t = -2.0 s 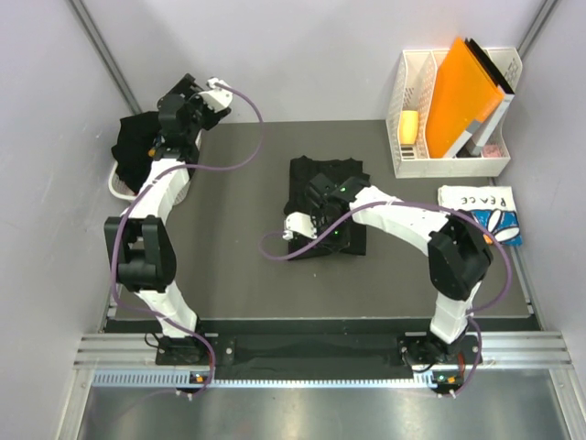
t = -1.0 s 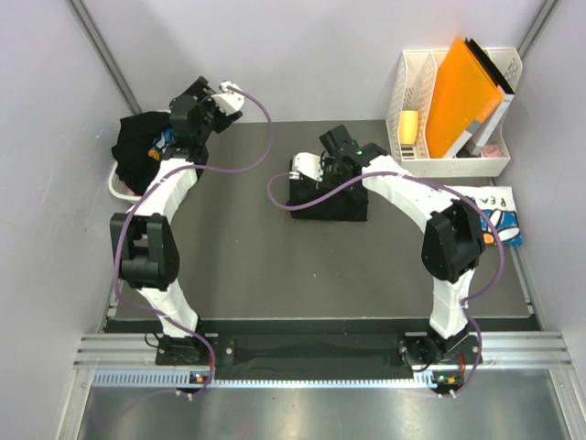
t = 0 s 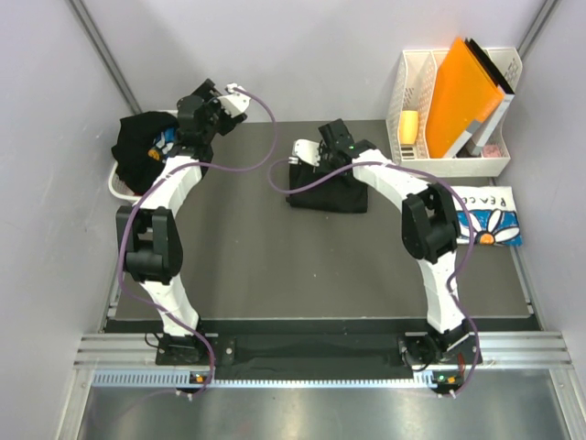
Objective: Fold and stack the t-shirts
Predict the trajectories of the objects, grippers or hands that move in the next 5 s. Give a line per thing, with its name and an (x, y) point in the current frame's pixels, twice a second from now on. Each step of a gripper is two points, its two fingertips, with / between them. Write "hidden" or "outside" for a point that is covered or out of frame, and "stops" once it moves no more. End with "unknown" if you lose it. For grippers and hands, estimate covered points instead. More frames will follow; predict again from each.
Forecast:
robot's left gripper: (207, 89)/(229, 109) (208, 90)/(230, 109) (211, 91)/(232, 110) (213, 91)/(234, 111) (217, 93)/(237, 112) (247, 127)/(260, 148) (283, 140)/(290, 155) (291, 153)/(298, 166) (289, 161)/(296, 174) (291, 171)/(295, 177) (294, 174)/(294, 174)
robot's right gripper: (337, 164)/(337, 163) (336, 164)/(336, 163) (334, 165)/(340, 146) (333, 175)/(340, 154) (324, 185)/(324, 185) (340, 167)/(340, 167) (365, 168)/(366, 168) (371, 159)/(371, 158) stops

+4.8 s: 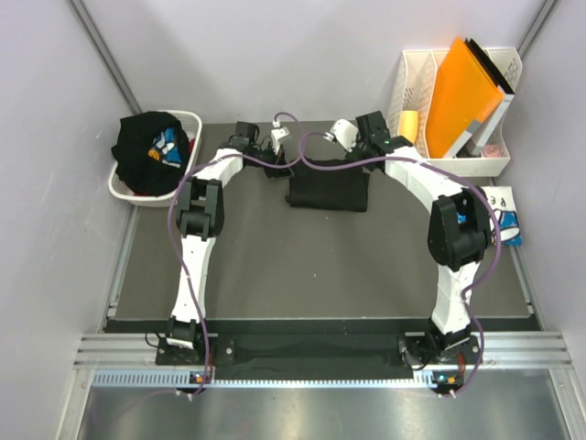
robot's left gripper: (294, 175)/(294, 175) (295, 168)/(295, 168) (295, 159)/(296, 159) (295, 159)/(295, 159) (293, 169)/(295, 172) (295, 173)/(295, 173) (296, 168)/(296, 168) (296, 159)/(296, 159) (299, 153)/(299, 153) (303, 148)/(303, 148) (304, 145)/(304, 145)

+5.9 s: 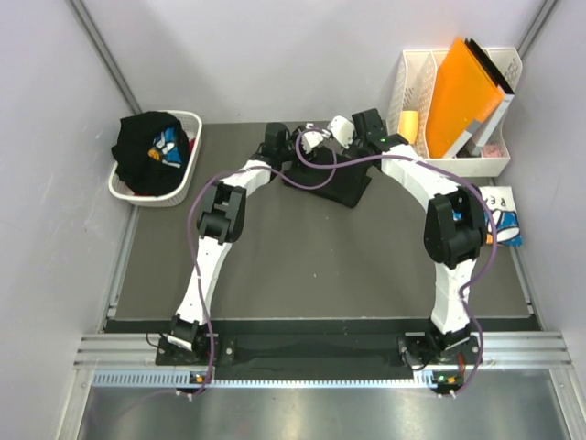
robot's left gripper: (308, 141)/(315, 155) (288, 132)/(300, 148) (272, 125)/(286, 140) (235, 101)/(257, 112) (193, 82)/(220, 93) (194, 94)/(219, 105) (197, 95)/(222, 105) (199, 96)/(224, 107) (202, 96)/(226, 106) (204, 96)/(228, 106) (209, 96)/(234, 107)
robot's right gripper: (366, 156)/(368, 154) (366, 157)/(368, 153) (365, 157)/(367, 153) (364, 167)/(375, 150) (340, 165)/(344, 139) (323, 171)/(325, 147) (323, 166)/(325, 141) (316, 159)/(319, 134) (313, 168)/(315, 143) (328, 159)/(332, 134) (359, 172)/(364, 147)

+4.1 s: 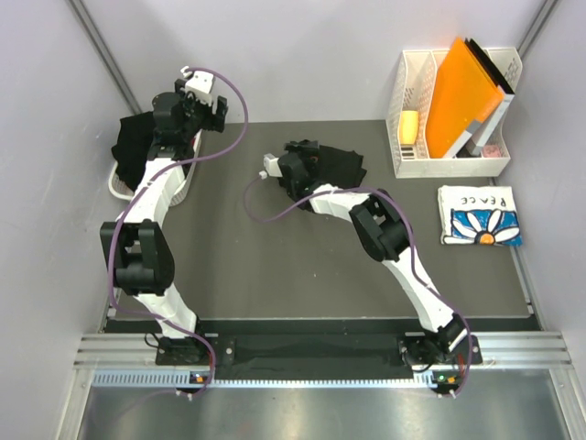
black t-shirt: (324, 169) (324, 169) (323, 170) (323, 170) (323, 170) (323, 170) (323, 170) (323, 170) (325, 170) (327, 183) (333, 203)
robot's left gripper: (202, 96)/(227, 106) (205, 96)/(229, 106) (210, 95)/(235, 106) (210, 94)/(234, 106) (208, 96)/(233, 109) (204, 98)/(229, 112) (207, 104)/(230, 118) (207, 105)/(230, 120) (203, 99)/(227, 115) (201, 88)/(225, 105) (205, 91)/(229, 107)
robot's right gripper: (313, 167)/(315, 143) (341, 155)/(346, 129) (357, 179)/(362, 153) (357, 185)/(365, 161) (348, 173)/(358, 146) (323, 214)/(328, 185) (318, 217)/(325, 189) (315, 204)/(324, 177) (325, 192)/(329, 182) (331, 199)/(331, 198) (343, 231)/(343, 230)

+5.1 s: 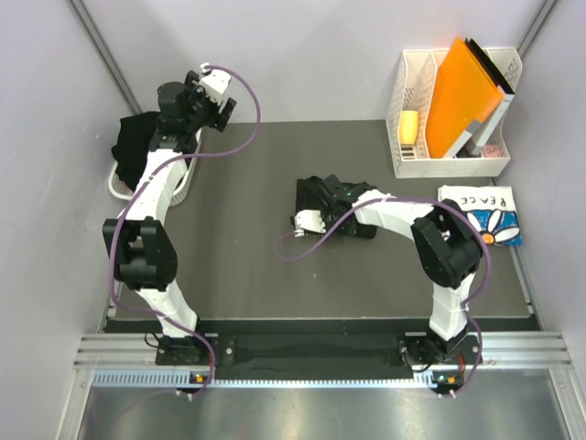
robot's left gripper: (207, 91)/(230, 107) (234, 143)/(247, 162) (266, 186)/(270, 209) (288, 202)/(286, 226) (302, 207)/(298, 230) (313, 205)/(309, 228) (315, 205)/(312, 227) (316, 206)/(314, 223) (311, 201)/(312, 220) (301, 185)/(304, 205) (297, 195)/(297, 215)
robot's right gripper: (343, 231)/(343, 230) (341, 228)/(341, 228) (341, 226)/(341, 225) (342, 225)/(342, 224) (342, 224)/(342, 224) (342, 223)/(342, 223) (343, 221)/(343, 221) (346, 219)/(346, 219) (343, 220)/(343, 219) (339, 215)/(339, 215) (340, 215)/(340, 215)

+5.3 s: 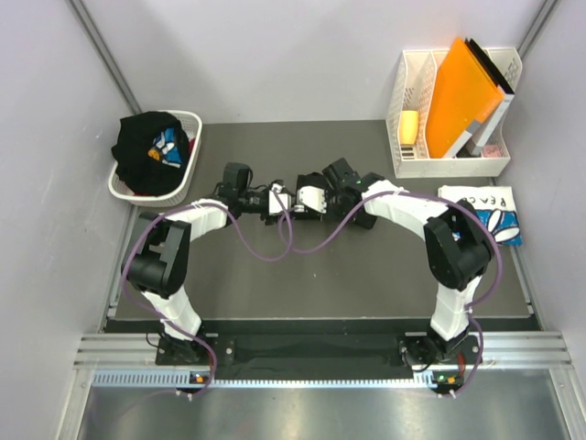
robot's left gripper: (296, 197)/(296, 217) (299, 196)/(299, 215) (286, 191)/(290, 210) (292, 193)/(294, 212) (302, 195)/(303, 214) (310, 196)/(310, 215) (307, 186)/(310, 205) (308, 192)/(308, 193) stops
robot's right gripper: (342, 215)/(342, 214) (346, 213)/(346, 212) (345, 208)/(345, 208) (344, 204)/(344, 203) (343, 202)/(343, 201) (345, 201)/(345, 201) (345, 199)/(345, 198) (344, 196)/(345, 196) (342, 204)/(345, 190) (337, 208)/(342, 193) (331, 213)/(336, 198)

